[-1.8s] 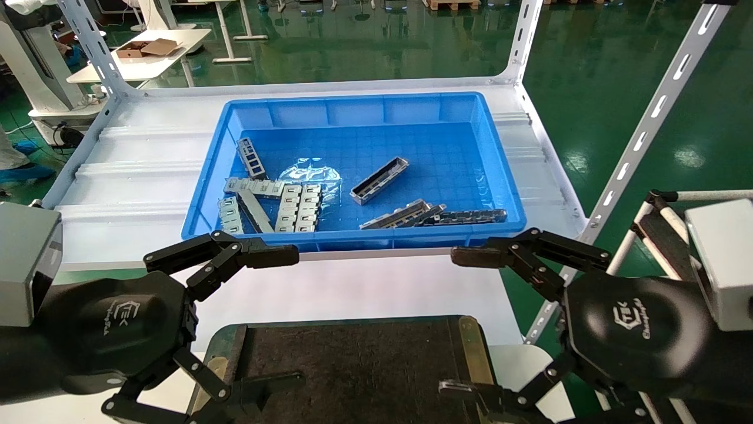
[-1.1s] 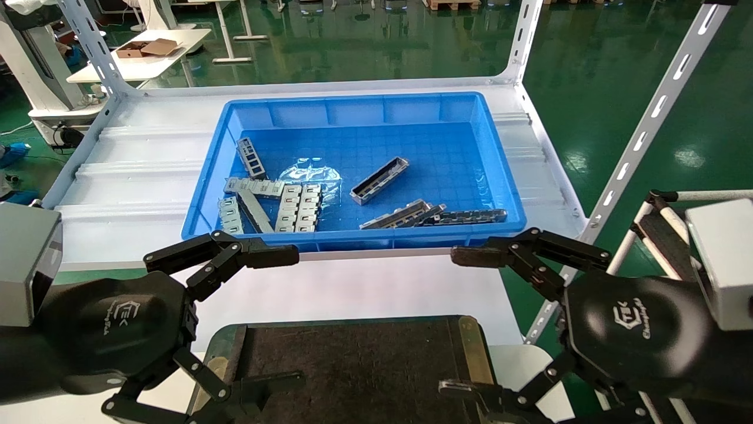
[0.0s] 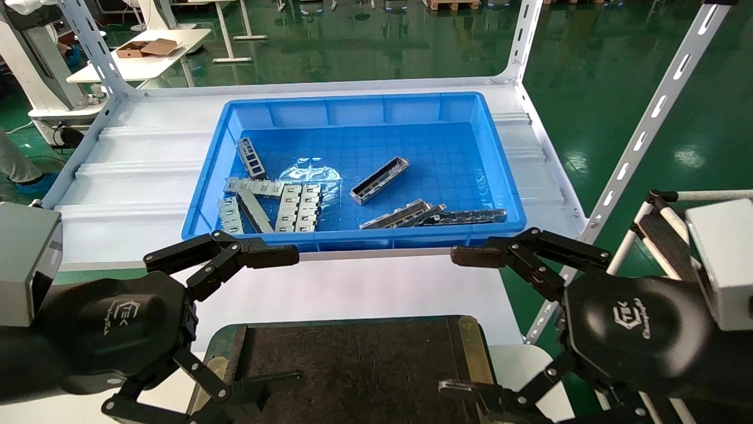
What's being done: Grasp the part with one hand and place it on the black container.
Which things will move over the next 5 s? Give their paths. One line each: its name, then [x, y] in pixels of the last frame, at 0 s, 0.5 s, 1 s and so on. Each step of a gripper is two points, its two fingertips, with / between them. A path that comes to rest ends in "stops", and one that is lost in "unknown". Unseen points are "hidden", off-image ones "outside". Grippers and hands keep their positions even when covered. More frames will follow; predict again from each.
perforated metal part: [380, 180] [380, 180] [380, 180] [380, 180] [380, 180] [380, 180] [380, 180] [380, 180] [379, 178] [384, 159] [394, 137]
robot's left gripper: [292, 362]/[288, 263] [303, 323]/[293, 236] [347, 244]/[324, 184] [379, 181]/[349, 142] [389, 171]/[359, 141] [384, 184]/[354, 156] [380, 192]/[350, 167] [377, 193]/[352, 174] [374, 190]/[360, 180] [373, 167]/[365, 161] [385, 154]/[377, 147]
robot's right gripper: [490, 377]/[490, 273] [490, 377]/[491, 273] [490, 377]/[491, 273] [490, 377]/[491, 273] [490, 377]/[491, 273] [490, 377]/[491, 273] [489, 375]/[490, 274] [481, 364]/[483, 281] [471, 339]/[473, 298] [469, 323]/[469, 312] [469, 320]/[469, 315]

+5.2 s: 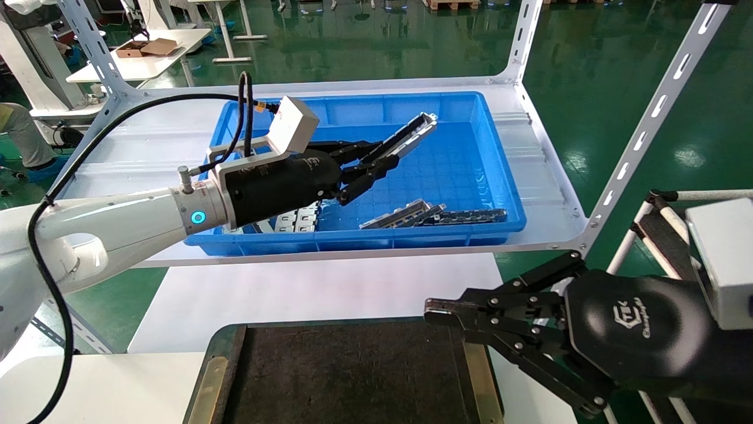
perforated metal part: [399, 143] [409, 225] [413, 304] [412, 348] [409, 348] [400, 347] [396, 348] [388, 353] [385, 358] stops
brown cardboard box: [147, 48] [147, 48] [147, 48] [146, 49] [143, 50] [129, 53] [151, 17] [192, 17] [204, 27] stops
robot's left gripper: [387, 164]/[379, 155] [385, 230]/[379, 219] [395, 324]/[387, 314] [411, 364]/[402, 357] [414, 361]/[403, 358] [403, 359]/[393, 357] [398, 360]/[388, 358] [390, 365]/[380, 364] [386, 369]/[376, 369] [388, 373]/[374, 372] [396, 359]/[369, 356]
robot's right gripper: [469, 320]/[469, 315] [469, 320]/[469, 315] [469, 320]/[469, 315] [469, 320]/[469, 315] [469, 320]/[469, 315] [469, 320]/[469, 315] [469, 320]/[469, 315] [469, 320]/[469, 315] [469, 320]/[469, 315] [469, 327]/[470, 309] [474, 348]/[476, 291]

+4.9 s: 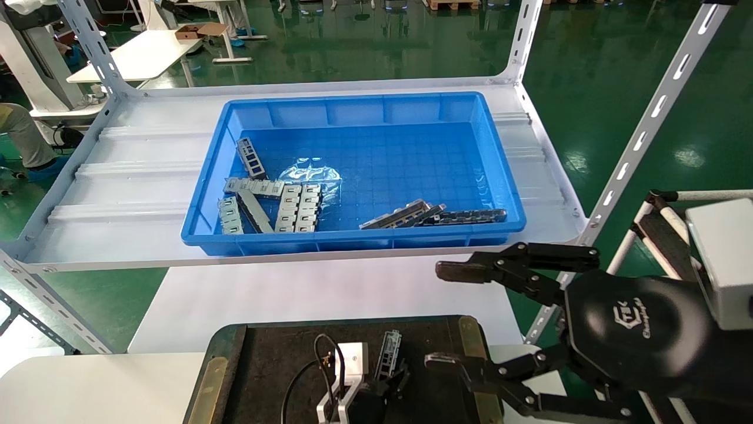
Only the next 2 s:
robot's left gripper: [394, 364]/[370, 362] [406, 344]/[371, 333] [400, 360]/[364, 337] [371, 374]/[338, 344] [349, 388]/[321, 349]
robot's right gripper: [472, 343]/[474, 295] [483, 366]/[484, 279] [489, 376]/[490, 273] stops

